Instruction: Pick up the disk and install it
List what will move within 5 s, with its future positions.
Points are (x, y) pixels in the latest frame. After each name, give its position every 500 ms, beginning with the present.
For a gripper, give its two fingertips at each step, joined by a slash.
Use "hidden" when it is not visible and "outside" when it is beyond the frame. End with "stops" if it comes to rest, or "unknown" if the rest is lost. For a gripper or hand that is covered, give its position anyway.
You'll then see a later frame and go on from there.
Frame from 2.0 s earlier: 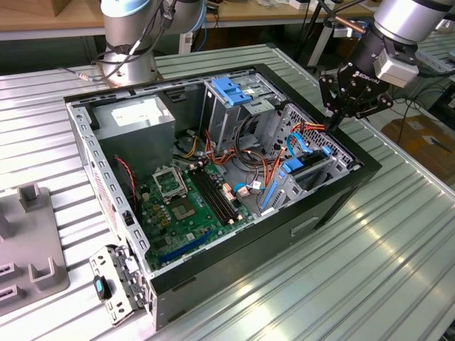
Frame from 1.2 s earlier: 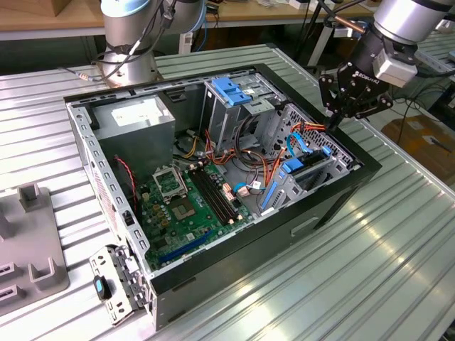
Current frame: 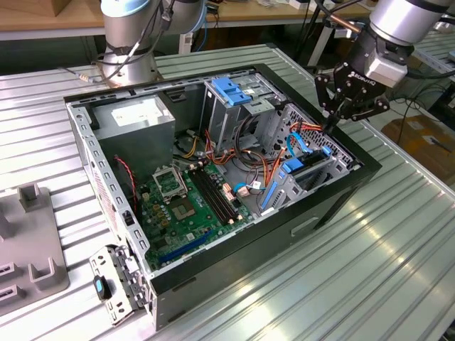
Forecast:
black SATA power connector: (325, 131) (322, 132) (320, 132) (320, 133) (319, 133) (319, 133) (319, 133) (320, 133) (322, 137) (324, 140) (323, 141)
gripper: (325, 125)/(329, 127) (323, 126)/(326, 128) (321, 127)/(324, 129) (321, 127)/(324, 129) (321, 127)/(324, 129) (321, 127)/(324, 129) (321, 127)/(324, 129) (322, 128)/(325, 130) (326, 132)/(330, 134) stops

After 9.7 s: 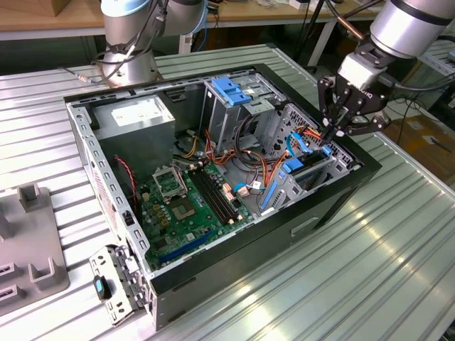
black SATA power connector: (323, 141) (321, 142) (320, 143) (318, 144) (316, 145) (315, 146) stops
gripper: (327, 135)/(330, 138) (323, 138)/(325, 140) (322, 138)/(324, 140) (320, 139)/(323, 141) (320, 140)/(322, 142) (319, 141)/(321, 143) (317, 142)/(320, 145) stops

